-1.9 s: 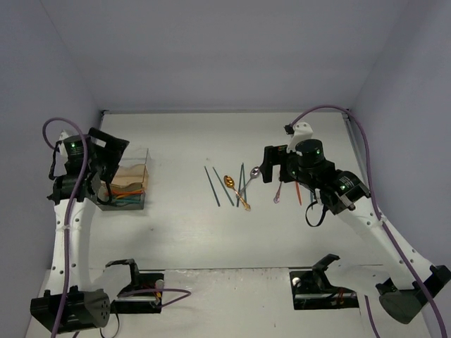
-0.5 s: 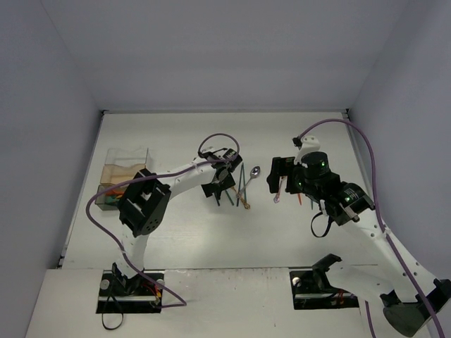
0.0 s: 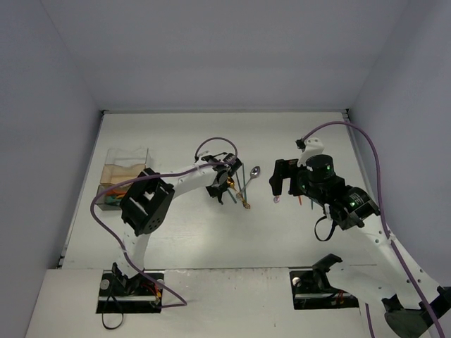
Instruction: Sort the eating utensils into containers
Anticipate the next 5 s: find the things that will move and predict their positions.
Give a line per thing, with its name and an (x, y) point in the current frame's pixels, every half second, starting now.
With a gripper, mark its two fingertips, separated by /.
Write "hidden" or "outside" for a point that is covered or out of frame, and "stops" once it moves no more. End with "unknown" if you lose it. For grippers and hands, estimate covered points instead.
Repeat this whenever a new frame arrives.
dark blue chopstick: (216, 185) (184, 170) (153, 168) (134, 176) (130, 178) stops
teal chopstick: (225, 184) (225, 184) (225, 184) (225, 184) (225, 184) (225, 184) (225, 184) (225, 184) (225, 184) (224, 188) (191, 184)
robot's left gripper: (216, 194)/(216, 194) (205, 182)/(205, 182) (156, 169)/(156, 169) (141, 175)/(141, 175) (138, 177)/(138, 176) (139, 169)/(141, 156) (202, 170)/(216, 159) (219, 192)/(230, 187) (220, 196)/(228, 191) (222, 196)/(222, 196) (207, 182)/(207, 182)

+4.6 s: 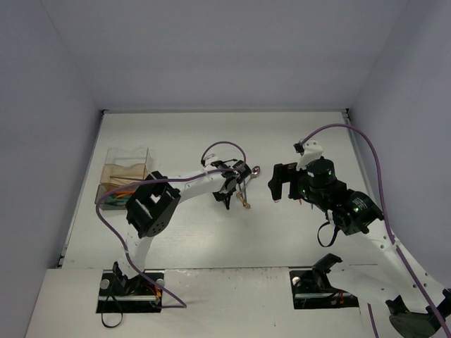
teal chopstick: (223, 189) (186, 183) (148, 178) (128, 175) (128, 175) (129, 175) (129, 175) hidden hidden hidden hidden
robot's left gripper: (220, 197)/(220, 197) (196, 172)/(196, 172) (142, 174)/(142, 174) (133, 174)/(133, 174) (133, 174)/(134, 170) (127, 165)/(139, 150) (113, 175)/(134, 166) (125, 182)/(146, 176) (131, 184)/(153, 179) (136, 185)/(157, 181) (138, 188)/(159, 183)
robot's right gripper: (269, 184)/(295, 178) (269, 184)/(295, 178) (268, 184)/(294, 178) (268, 184)/(294, 178) (268, 185)/(293, 178) (260, 187)/(284, 182) (245, 188)/(263, 188) (242, 176)/(247, 176) (242, 177)/(245, 177) (247, 185)/(249, 184) (247, 190)/(249, 190)

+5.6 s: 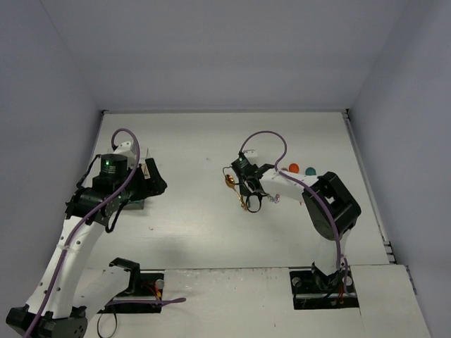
teal chopstick: (244, 183) (221, 159) (214, 157) (215, 155) (193, 161) (162, 170) (134, 177) (132, 175) stops
robot's left gripper: (145, 188)/(164, 184) (173, 186)/(190, 181) (206, 187)/(221, 185) (220, 183)/(221, 183) (217, 185)/(217, 185) (175, 183)/(175, 183) (153, 181)/(153, 180) (145, 168)/(145, 167) (144, 172)/(144, 170) (141, 171)/(142, 160) (111, 165)/(127, 149)
robot's right gripper: (249, 192)/(249, 192) (227, 171)/(227, 171) (218, 170)/(218, 170) (217, 172)/(217, 172) (216, 172)/(234, 171) (264, 154)/(289, 156) (270, 165)/(295, 165) (267, 170)/(293, 167) (270, 170)/(297, 167) (265, 173)/(291, 169) (250, 182)/(271, 181)

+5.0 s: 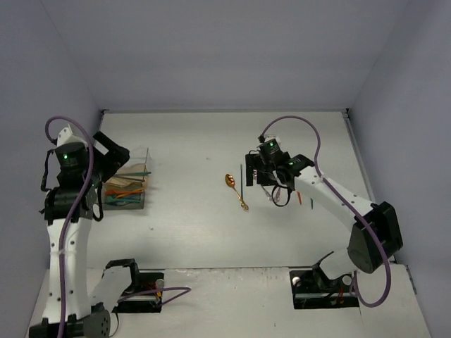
dark blue chopstick: (242, 184) (242, 184) (242, 184) (242, 184) (242, 184) (246, 187) (247, 166) (241, 154) (218, 154) (219, 150) (203, 155)
robot's left gripper: (109, 166)/(126, 151) (118, 174)/(141, 165) (124, 174)/(148, 168) (127, 174)/(151, 169) (129, 174)/(152, 170) (138, 175)/(161, 172) (147, 176)/(168, 174) (177, 180)/(197, 179) (209, 181)/(228, 181) (228, 177)/(230, 176) (218, 178)/(218, 177)
robot's right gripper: (249, 182)/(270, 181) (240, 193)/(253, 192) (241, 194)/(249, 194) (241, 186)/(245, 186) (241, 189)/(244, 189) (248, 192)/(248, 192) (249, 167)/(249, 167) (243, 160)/(243, 160) (221, 165)/(221, 165) (223, 164)/(223, 164) (232, 157)/(255, 158)

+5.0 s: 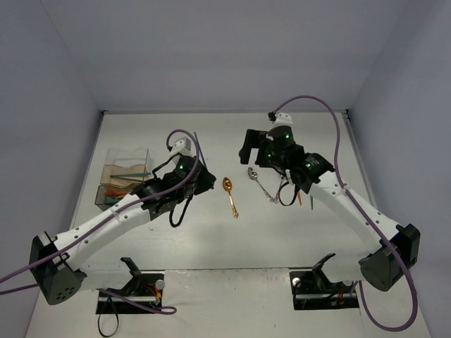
dark blue chopstick: (202, 155) (171, 162) (141, 168) (129, 171) stops
gold spoon: (230, 196) (230, 196) (230, 196) (230, 196) (230, 196) (230, 196) (230, 196) (230, 196) (231, 196) (229, 194) (200, 172)
robot's left gripper: (213, 177)/(213, 177) (158, 173)/(158, 173) (144, 179)/(144, 179) (145, 170)/(145, 170) (143, 175)/(143, 168) (146, 157)/(154, 141) (209, 184)/(226, 180) (221, 194)/(233, 192) (226, 198)/(231, 196) (230, 196)/(230, 196) (202, 160)/(202, 160)
robot's right gripper: (241, 153)/(265, 155) (270, 151)/(297, 151) (269, 158)/(296, 157) (271, 159)/(298, 158) (271, 160)/(298, 158) (271, 161)/(298, 159) (273, 163)/(300, 161) (278, 165)/(305, 163) (279, 167)/(307, 165) (281, 168)/(309, 166) (282, 169)/(310, 167)

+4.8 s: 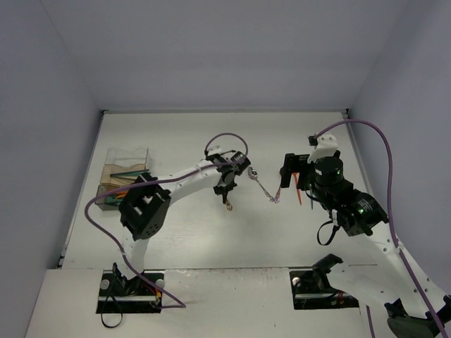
gold spoon: (223, 191) (164, 144) (142, 151) (130, 154) (130, 159) hidden hidden hidden hidden hidden (131, 161)
iridescent copper spoon: (280, 185) (280, 185) (280, 185) (280, 185) (280, 185) (280, 185) (280, 185) (280, 185) (280, 184) (271, 176) (251, 160)
robot's left gripper: (222, 190)/(222, 190) (164, 143)/(164, 143) (145, 149)/(145, 149) (132, 155)/(132, 155) (129, 157)/(130, 152) (135, 143)/(149, 128) (137, 169)/(157, 161) (145, 177)/(164, 172) (152, 181)/(170, 176) (171, 180)/(188, 178) (214, 178)/(231, 179)
robot's right gripper: (282, 169)/(310, 167) (281, 170)/(309, 167) (282, 170)/(310, 167) (283, 169)/(311, 167) (282, 170)/(311, 167) (270, 176)/(297, 171) (264, 183)/(282, 183) (275, 183)/(284, 186) (280, 187)/(280, 187) (276, 175)/(276, 175) (252, 164)/(252, 164)

